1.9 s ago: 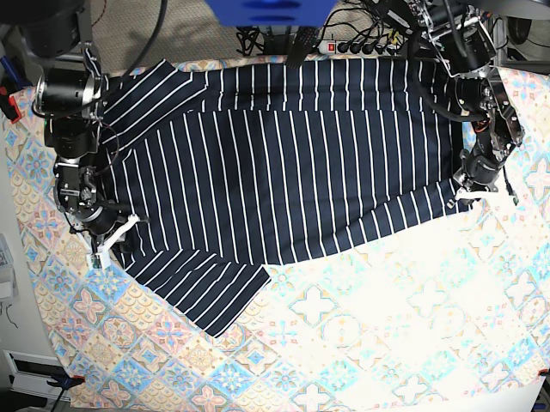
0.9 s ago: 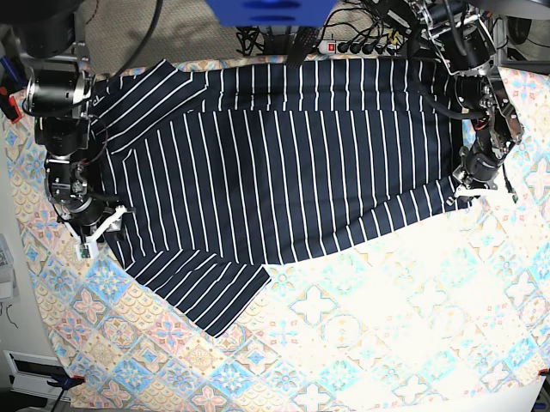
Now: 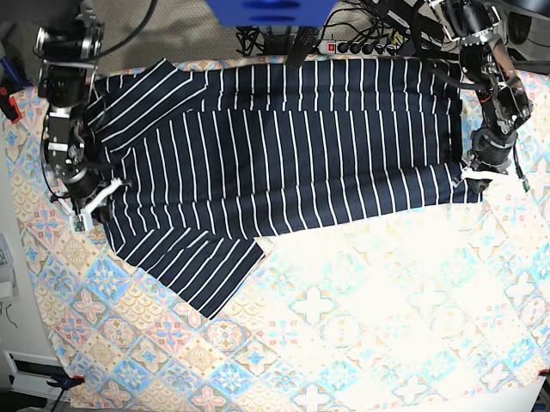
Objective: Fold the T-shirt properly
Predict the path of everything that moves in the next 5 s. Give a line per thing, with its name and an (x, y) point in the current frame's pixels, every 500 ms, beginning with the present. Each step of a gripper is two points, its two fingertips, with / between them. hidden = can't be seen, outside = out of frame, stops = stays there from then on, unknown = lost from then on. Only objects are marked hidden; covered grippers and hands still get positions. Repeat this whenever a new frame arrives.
navy white-striped T-shirt: (265, 159) (261, 148) (256, 139) (251, 135) (246, 133) (245, 133) (245, 133) (245, 133) (244, 131) (245, 128) (247, 121)
robot's left gripper: (472, 185)/(471, 185) (473, 174)/(472, 175) (469, 149)/(468, 149) (454, 128)/(453, 129) (458, 129)/(449, 133) (458, 129)/(449, 134) (458, 129)/(449, 134) (458, 137)/(449, 142) (458, 136)/(449, 141) (459, 141)/(449, 146) (459, 142)/(449, 147)
robot's right gripper: (108, 210)/(106, 210) (92, 196)/(90, 196) (82, 174)/(80, 174) (83, 162)/(81, 162) (67, 171)/(53, 171) (92, 209)/(77, 211) (136, 211)/(120, 216) (140, 197)/(117, 203) (141, 195)/(141, 195) (124, 183)/(123, 183) (104, 122)/(104, 122)

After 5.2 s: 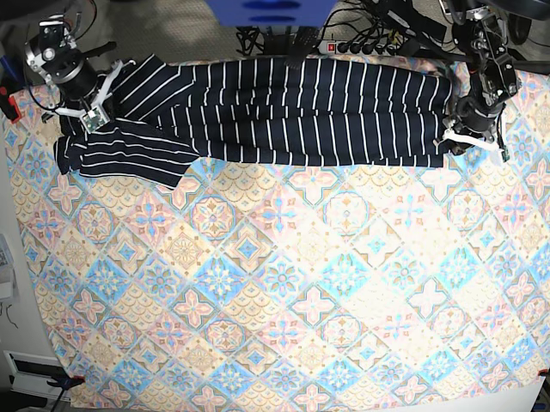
navy white-striped T-shirt: (248, 118) (251, 112) (250, 113) (250, 113) (250, 113) (250, 113) (268, 116) (297, 120) (295, 121) (276, 120) (264, 120)
robot's left gripper: (459, 143)/(450, 147) (459, 143)/(449, 148) (462, 140)/(446, 148) (465, 127)/(444, 137) (447, 121)/(424, 128) (435, 126)/(412, 132) (428, 129)/(423, 130) (480, 145)/(478, 146) (454, 157)/(452, 158) (376, 146)/(374, 147) (333, 143)/(331, 143)
robot's right gripper: (107, 108)/(106, 108) (94, 87)/(94, 87) (111, 104)/(93, 111) (160, 121)/(141, 130) (170, 128)/(151, 137) (170, 127)/(151, 136) (170, 127)/(151, 136) (170, 127)/(151, 136) (170, 127)/(151, 136) (169, 133)/(150, 142) (168, 141)/(149, 150)

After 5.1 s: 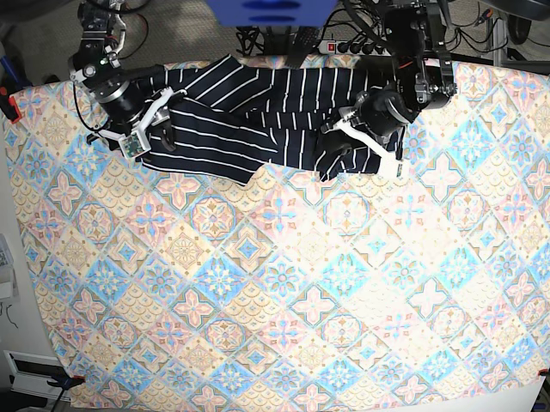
navy white-striped T-shirt: (262, 119) (266, 119) (266, 119) (266, 119) (266, 119) (265, 119) (265, 119) (266, 118) (266, 118) (277, 121) (291, 124)
robot's left gripper: (330, 143)/(327, 143) (361, 153)/(340, 156) (392, 130)/(369, 132) (354, 111)/(348, 111) (397, 127)/(376, 128) (373, 115)/(351, 115) (312, 94)/(303, 91) (400, 131)/(380, 130) (421, 120)/(398, 122) (399, 117)/(375, 117) (381, 131)/(373, 131)

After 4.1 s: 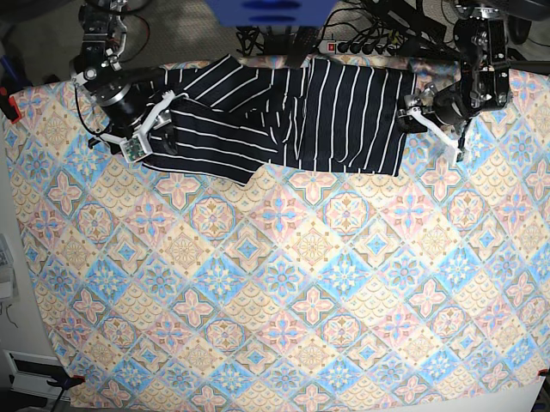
navy white-striped T-shirt: (266, 118) (280, 121) (293, 125) (307, 129) (309, 129) (311, 129) (313, 130) (315, 130) (316, 130) (302, 174) (324, 170)
robot's left gripper: (422, 119)/(398, 120) (398, 119)/(374, 118) (380, 134)/(373, 134) (433, 144)/(426, 145) (440, 145)/(434, 146) (440, 145)/(434, 146) (440, 145)/(433, 146) (440, 145)/(433, 146) (433, 145)/(427, 146) (394, 150)/(388, 153) (380, 157)/(374, 160)
robot's right gripper: (170, 143)/(151, 151) (169, 144)/(150, 153) (169, 144)/(150, 153) (163, 126)/(144, 135) (172, 136)/(142, 150) (196, 128)/(168, 140) (208, 116)/(182, 124) (226, 113)/(207, 119) (221, 123)/(217, 125) (207, 194)/(203, 196) (298, 186)/(295, 190)

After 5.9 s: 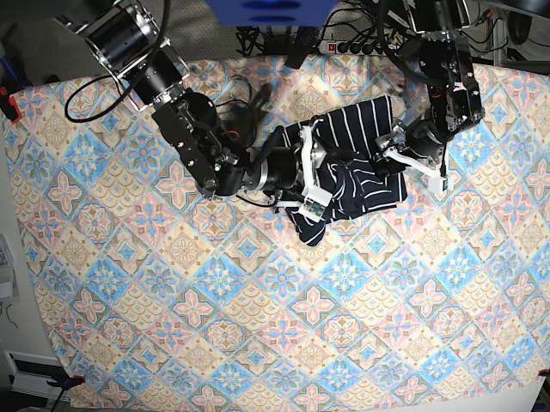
robot's left gripper: (394, 158)/(372, 166) (396, 157)/(374, 164) (430, 157)/(408, 165) (408, 167)/(383, 170) (381, 168)/(356, 170) (381, 193)/(376, 193) (422, 202)/(418, 202) (408, 182)/(382, 181) (401, 174)/(363, 170) (373, 183)/(336, 179) (358, 181)/(353, 181)
robot's right gripper: (338, 149)/(329, 167) (369, 139)/(364, 162) (295, 172)/(285, 191) stops

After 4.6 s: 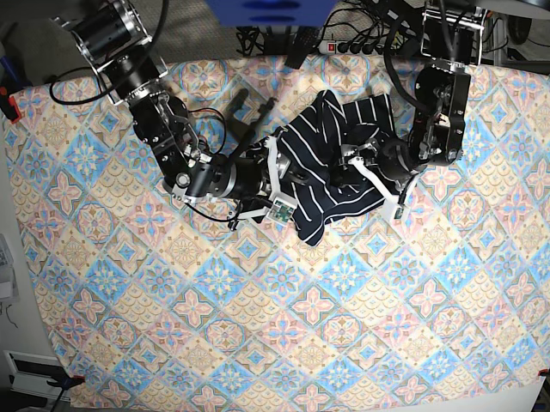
navy white-striped T-shirt: (334, 164) (339, 168) (361, 173) (374, 170) (378, 167) (377, 170) (374, 180) (371, 189) (370, 194) (369, 199) (366, 204)
robot's left gripper: (368, 177)/(335, 174) (364, 190)/(360, 190) (394, 206)/(389, 205) (420, 172)/(413, 172) (466, 177)/(431, 184) (405, 160)/(377, 159) (397, 126)/(390, 126) (404, 158)/(397, 157) (408, 204)/(400, 203) (391, 157)/(382, 155) (384, 138)/(377, 137)
robot's right gripper: (293, 171)/(282, 190) (293, 173)/(282, 192) (291, 173)/(280, 192) (298, 174)/(288, 192) (300, 174)/(289, 193) (338, 193)/(332, 202) (326, 168)/(321, 174) (295, 154)/(291, 160) (274, 168)/(271, 175) (311, 219)/(307, 225) (343, 239)/(338, 245)

